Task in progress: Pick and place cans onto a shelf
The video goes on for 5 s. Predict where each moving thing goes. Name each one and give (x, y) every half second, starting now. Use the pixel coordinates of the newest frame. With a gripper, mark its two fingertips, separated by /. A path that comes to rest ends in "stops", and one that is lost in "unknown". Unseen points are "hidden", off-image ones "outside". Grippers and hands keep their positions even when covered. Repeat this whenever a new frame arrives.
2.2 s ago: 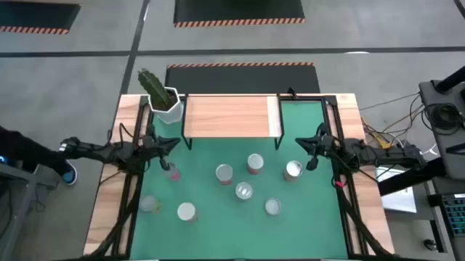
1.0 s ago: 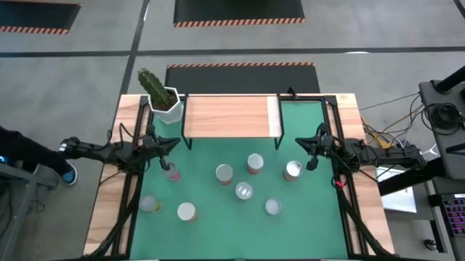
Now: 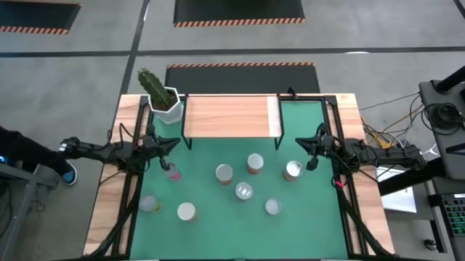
robot's left gripper: (180, 139)/(180, 139) (180, 139)/(180, 139) (180, 139)/(180, 139) (180, 139)/(180, 139) (177, 137)/(177, 137) (169, 135)/(169, 135) (175, 137)/(175, 137) (196, 158)/(196, 158) (208, 171)/(208, 171) stops
robot's right gripper: (292, 142)/(292, 142) (292, 142)/(292, 142) (292, 142)/(292, 142) (292, 142)/(292, 142) (293, 139)/(293, 139) (303, 129)/(303, 129) (313, 118)/(313, 117) (321, 121)/(321, 121) (320, 132)/(320, 132) (308, 135)/(308, 135) (299, 132)/(299, 132)

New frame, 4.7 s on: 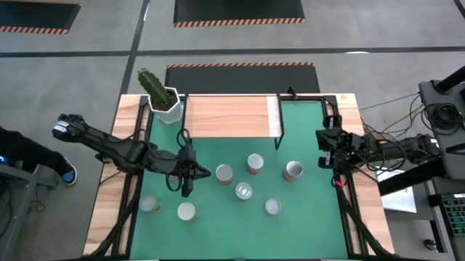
robot's left gripper: (210, 174)/(210, 174) (209, 176)/(209, 176) (202, 193)/(202, 193) (200, 207)/(200, 207) (193, 211)/(193, 212) (191, 202)/(193, 218) (186, 199)/(191, 220) (185, 202)/(189, 222) (187, 201)/(191, 221) (187, 202)/(191, 222) (189, 205)/(192, 222)
robot's right gripper: (305, 134)/(305, 134) (296, 131)/(296, 131) (296, 125)/(296, 125) stops

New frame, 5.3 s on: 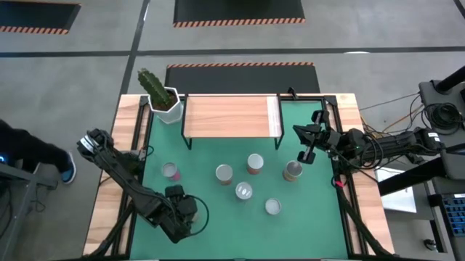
tan and red labelled can: (189, 213) (192, 193) (197, 169) (212, 133) (211, 114) (210, 113) (208, 116) (208, 115) (208, 115) (208, 115) hidden
robot's left gripper: (189, 206)/(192, 222) (186, 192)/(188, 209) (199, 162)/(197, 180) (212, 121)/(210, 139) (212, 99)/(212, 114) (211, 103)/(210, 117) (211, 106)/(209, 120) (211, 104)/(209, 119) (211, 103)/(210, 119) (216, 100)/(215, 116) (232, 140)/(227, 157)

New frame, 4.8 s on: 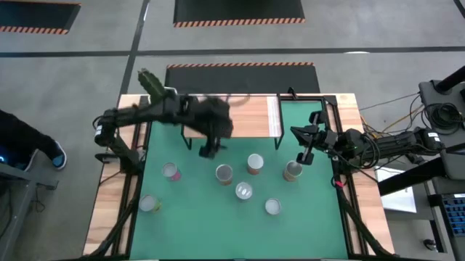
tan and red labelled can: hidden (208, 115) (206, 112) (203, 108) (200, 105) (198, 103) stops
robot's left gripper: (231, 129)/(227, 146) (228, 144)/(226, 155) (217, 124)/(217, 124) (206, 116)/(206, 116) (214, 115)/(214, 115) (208, 108)/(208, 108) (208, 116)/(208, 116) (200, 117)/(200, 117) (199, 114)/(199, 114) (198, 111)/(198, 111) (198, 109)/(198, 109)

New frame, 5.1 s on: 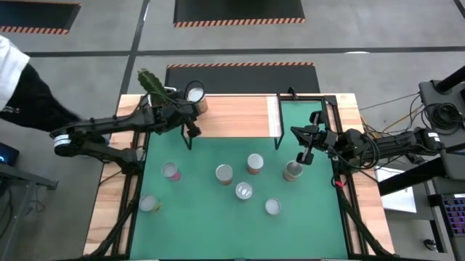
robot's left gripper: (198, 109)/(198, 109) (205, 123)/(205, 123) (209, 164)/(209, 164) (188, 143)/(188, 143) (178, 138)/(178, 138) stops
robot's right gripper: (291, 128)/(291, 128) (291, 128)/(291, 128) (290, 129)/(290, 129) (268, 141)/(268, 141) (260, 158)/(260, 158) (270, 170)/(270, 170) (289, 166)/(289, 166) (289, 165)/(295, 160) (287, 170)/(300, 159) (287, 175)/(299, 164) (287, 176)/(300, 165)

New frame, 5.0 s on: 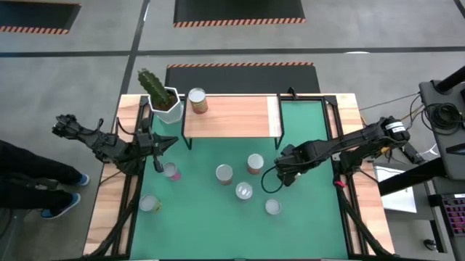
brown labelled can: (293, 171) (292, 171) (283, 168) (267, 153) (249, 130) (239, 121) stops
robot's right gripper: (287, 176)/(300, 165) (289, 177)/(299, 168) (284, 176)/(294, 166) (265, 157)/(274, 146) (250, 135)/(258, 122) (238, 126)/(245, 113) (237, 125)/(244, 112) (235, 124)/(243, 108) (236, 126)/(243, 110) (231, 154)/(231, 146) (234, 146)/(234, 146)

